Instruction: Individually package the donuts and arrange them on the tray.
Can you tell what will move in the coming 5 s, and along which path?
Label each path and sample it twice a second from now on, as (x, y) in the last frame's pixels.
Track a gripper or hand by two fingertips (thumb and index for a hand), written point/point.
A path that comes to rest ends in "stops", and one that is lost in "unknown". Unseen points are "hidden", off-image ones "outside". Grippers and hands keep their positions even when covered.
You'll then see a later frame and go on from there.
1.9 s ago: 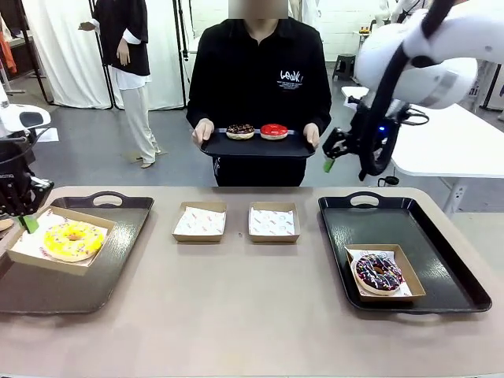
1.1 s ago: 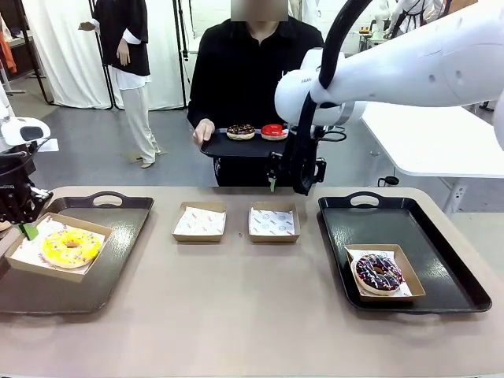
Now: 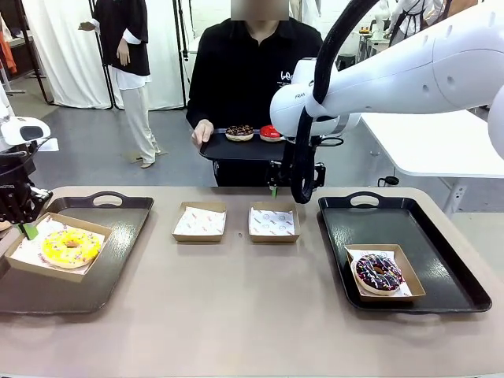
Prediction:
yellow sprinkled donut: (71, 248) (74, 250) (77, 258) (82, 262) (86, 269) (88, 271) (86, 275) stops
brown paper box with liner: (58, 248) (61, 250) (65, 257) (71, 261) (76, 268) (78, 270) (77, 275) stops
brown paper box with liner: (274, 222) (274, 222) (274, 222) (274, 222) (274, 222) (274, 222) (274, 222) (276, 223) (278, 224) (282, 200) (285, 171)
robot's left gripper: (32, 237)/(31, 237) (35, 241)/(35, 241) (37, 248)/(37, 248) (43, 252)/(42, 252) (52, 259)/(52, 259) (53, 261)/(53, 261) (71, 258)/(33, 257) (72, 257)/(31, 256) (72, 252)/(29, 253) (68, 222)/(34, 239) outside
robot's right gripper: (306, 200)/(275, 198) (306, 207)/(275, 205) (307, 215)/(275, 214) (311, 219)/(280, 218) (313, 220)/(281, 218) (314, 220)/(282, 218) (299, 223)/(296, 222) (299, 223)/(297, 223) (298, 223)/(298, 223) (303, 205)/(302, 205) (311, 166)/(310, 166)

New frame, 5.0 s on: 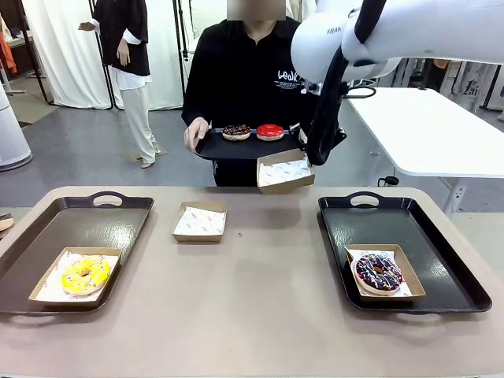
brown paper box with liner: (285, 171) (278, 166) (274, 165) (274, 165) (274, 165) (274, 166) (274, 167) (274, 167) (293, 164) (327, 166) (343, 185)
red glazed donut: (270, 132) (269, 132) (269, 133) (263, 124) (265, 143) (269, 161) (270, 165) (270, 165) (288, 163) (322, 167) (337, 186)
chocolate sprinkled donut: (236, 132) (236, 132) (235, 133) (236, 132) hidden hidden (231, 136) (224, 137) (218, 138) (221, 137) (230, 136)
small black serving tray: (253, 145) (252, 146) (252, 146) (252, 145) (253, 145) (253, 146) (248, 148) (240, 149) (234, 149) (237, 149) (247, 148)
hand on the left: (200, 139)/(194, 151) (256, 129)/(265, 127) (268, 132)/(281, 136) (262, 125)/(278, 128) (257, 146)/(275, 152) (255, 159)/(271, 162) (207, 147)/(201, 158) (189, 145)/(180, 153) (184, 146)/(177, 149) (187, 145)/(180, 149) (195, 144)/(188, 148)
hand on the right: (304, 143)/(310, 148) (304, 144)/(310, 149) (304, 144)/(310, 150) (305, 143)/(311, 149) (305, 143)/(310, 149) (304, 144)/(310, 149) (301, 145)/(308, 151) (293, 146)/(299, 151) (288, 147)/(294, 151) (292, 147)/(299, 150) (301, 146)/(307, 150)
robot's left gripper: outside outside outside outside outside outside outside outside outside outside (74, 177)/(52, 196)
robot's right gripper: (311, 166)/(310, 166) (303, 162)/(302, 162) (300, 161)/(299, 160) (299, 160)/(299, 160) (299, 160)/(299, 160) (299, 160)/(299, 160) (299, 160)/(298, 160) (299, 160)/(298, 160) (307, 158)/(306, 158) (364, 161)/(363, 161) (377, 187)/(376, 187)

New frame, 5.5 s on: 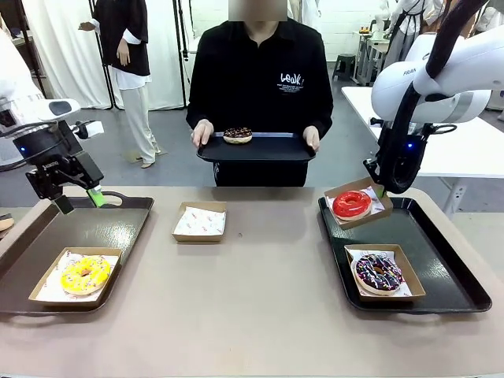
brown paper box with liner: (358, 203) (358, 203) (358, 203) (358, 203) (358, 203) (358, 203) (358, 203) (358, 205) (359, 213) (361, 217) (361, 218)
red glazed donut: (352, 205) (352, 205) (352, 205) (352, 205) (352, 205) (352, 205) (352, 205) (351, 208) (353, 215) (355, 219) (355, 219)
robot's left gripper: (101, 206)/(71, 213) (106, 213)/(76, 219) (105, 213)/(75, 219) (125, 203)/(94, 208) (165, 198)/(131, 194) (182, 205)/(150, 199) (182, 205)/(150, 200) (181, 204)/(150, 199) (185, 208)/(154, 205) (187, 213)/(156, 211) (187, 217)/(156, 215)
robot's right gripper: (381, 196)/(380, 196) (381, 197)/(380, 197) (381, 197)/(380, 197) (380, 197)/(380, 197) (380, 197)/(380, 197) (380, 197)/(380, 197) (380, 197)/(380, 197) (380, 200)/(379, 200) (384, 206)/(384, 206) (384, 212)/(383, 212) (384, 211)/(384, 211)

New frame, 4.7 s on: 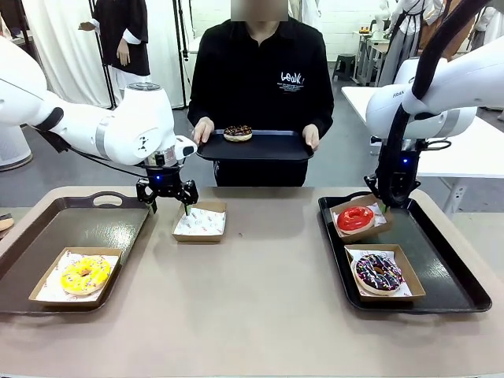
brown paper box with liner: (200, 222) (200, 222) (200, 222) (200, 222) (200, 222) (199, 222) (199, 222) (201, 213) (206, 190) (212, 168) (212, 168)
hand on the left: (204, 142)/(197, 146) (204, 143)/(197, 146) (204, 142)/(197, 146) (205, 142)/(198, 146) (205, 140)/(198, 146) (204, 140)/(197, 145) (204, 140)/(197, 144) (207, 136)/(199, 141) (215, 127)/(206, 134) (224, 119)/(212, 127) (228, 133)/(246, 137)
robot's left gripper: (188, 214)/(157, 212) (187, 219)/(156, 217) (188, 220)/(157, 218) (188, 221)/(158, 219) (179, 222)/(175, 222) (184, 221)/(174, 221) (179, 220)/(179, 220) (180, 215)/(180, 215) (189, 187)/(188, 187) (191, 161)/(190, 161) (190, 161)/(190, 161)
robot's right gripper: (384, 212)/(384, 212) (384, 211)/(384, 211) (383, 212)/(383, 212) (381, 214)/(381, 214) (397, 210)/(365, 208) (394, 212)/(367, 211) (397, 210)/(363, 208) (394, 204)/(361, 196) (433, 200)/(414, 175) (474, 222)/(465, 193) (485, 225)/(486, 196)

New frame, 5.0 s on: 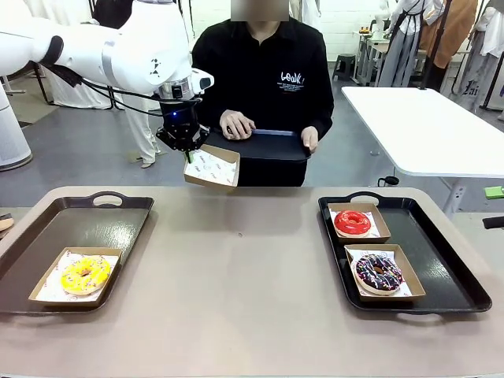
brown paper box with liner: (212, 168) (212, 168) (212, 168) (212, 169) (212, 169) (200, 168) (139, 161) (84, 180) (77, 190) (77, 190) (80, 197)
chocolate sprinkled donut: (237, 132) (235, 126) (226, 136) (218, 164) (217, 168) (205, 170) (146, 163) (94, 182) (87, 193) (87, 193) (89, 201)
small black serving tray: (254, 145) (254, 145) (253, 144) (251, 145) (247, 146) (242, 148) (237, 150) (236, 149) (265, 146) (303, 132) (328, 122)
hand on the left: (228, 133)/(246, 137) (223, 128)/(245, 131) (210, 135)/(233, 143) (201, 161)/(220, 177) outside outside (184, 147)/(178, 152) (184, 146)/(176, 151) (217, 150)/(214, 158) (269, 139)/(271, 148) (313, 131)/(313, 138)
hand on the right: (306, 146)/(313, 151) (305, 146)/(312, 151) (304, 145)/(311, 150) (302, 145)/(309, 151) (298, 147)/(306, 152) (294, 149)/(301, 154) (290, 150)/(297, 154) (290, 147)/(298, 153) (314, 138)/(318, 142) (325, 119)/(339, 122) (331, 108)/(346, 109)
robot's left gripper: (190, 161)/(190, 161) (191, 160)/(190, 160) (191, 160)/(190, 160) (191, 160)/(190, 160) (191, 160)/(190, 160) (189, 160)/(189, 160) (122, 153)/(121, 153) (61, 172)/(61, 172) (55, 182)/(55, 182) (55, 182)/(55, 182) (59, 190)/(58, 190)

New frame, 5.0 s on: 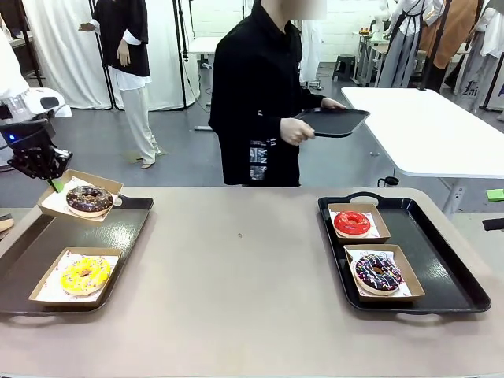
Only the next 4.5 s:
brown paper box with liner: (80, 197) (88, 207) (96, 218) (98, 226) stops
chocolate sprinkled donut: (89, 201) (96, 211) (103, 221) (105, 228) stops
small black serving tray: (328, 122) (354, 121) (381, 119) (405, 123) (419, 134) (427, 143) stops
hand on the left: (313, 131)/(313, 138) (356, 132)/(353, 139) (399, 134)/(393, 140) (427, 138)/(419, 145) (443, 149)/(437, 155) (449, 158)/(450, 165) (444, 155)/(445, 164) stops
hand on the right: (331, 108)/(346, 109) (345, 106)/(359, 107) (358, 105)/(371, 105) (375, 109)/(388, 111) (391, 119)/(402, 121) (399, 126)/(408, 127) (399, 125)/(409, 124) stops
robot's left gripper: (59, 190)/(58, 190) (69, 209)/(69, 209) (86, 211)/(69, 210) (87, 210)/(71, 209) (91, 206)/(63, 205) (75, 194)/(48, 200) outside outside outside outside

